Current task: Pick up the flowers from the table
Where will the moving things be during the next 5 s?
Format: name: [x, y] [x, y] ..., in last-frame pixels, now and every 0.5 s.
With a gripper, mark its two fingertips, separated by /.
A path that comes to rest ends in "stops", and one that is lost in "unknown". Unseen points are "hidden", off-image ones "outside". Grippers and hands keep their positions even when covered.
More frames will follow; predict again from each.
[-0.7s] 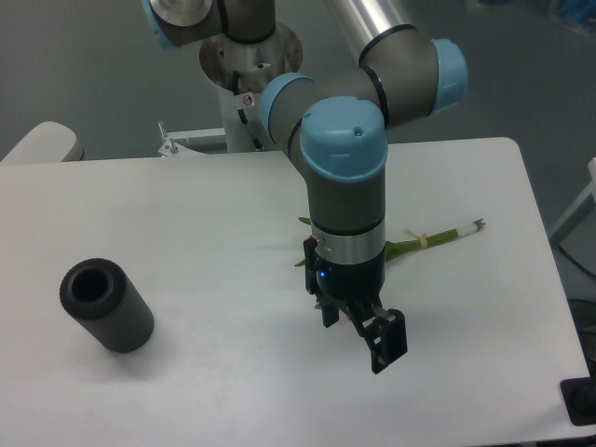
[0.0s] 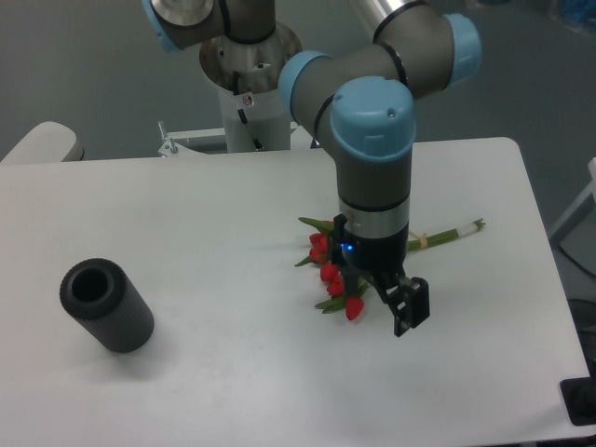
bouquet of red tulips: [363, 261] [363, 261] [363, 261] [363, 261] [363, 261] [363, 261] [363, 261] [363, 260] [363, 263] [356, 270] [345, 278]
gripper: [398, 330]/[352, 292] [397, 297]/[355, 262] [395, 268]/[362, 231] [393, 259]/[363, 222] [402, 253]/[376, 216] [399, 257]/[371, 223] [395, 264]/[367, 231] [386, 266]/[364, 239] [382, 263]/[369, 248] [392, 265]/[380, 251] [365, 288]/[355, 274]

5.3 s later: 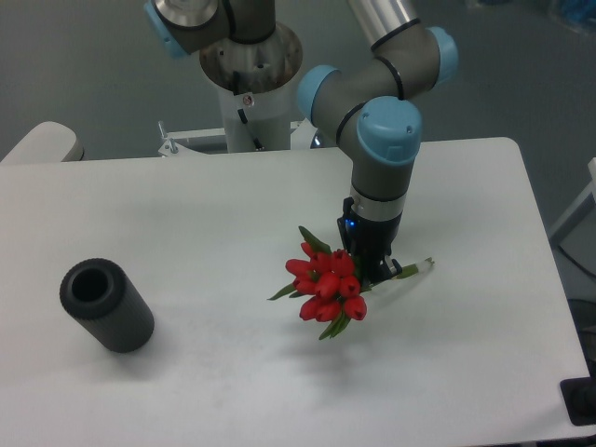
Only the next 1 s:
bouquet of red tulips: [339, 282] [327, 291] [315, 293]
gripper: [367, 284]/[359, 274] [356, 297]/[347, 287] [335, 308]/[323, 299]

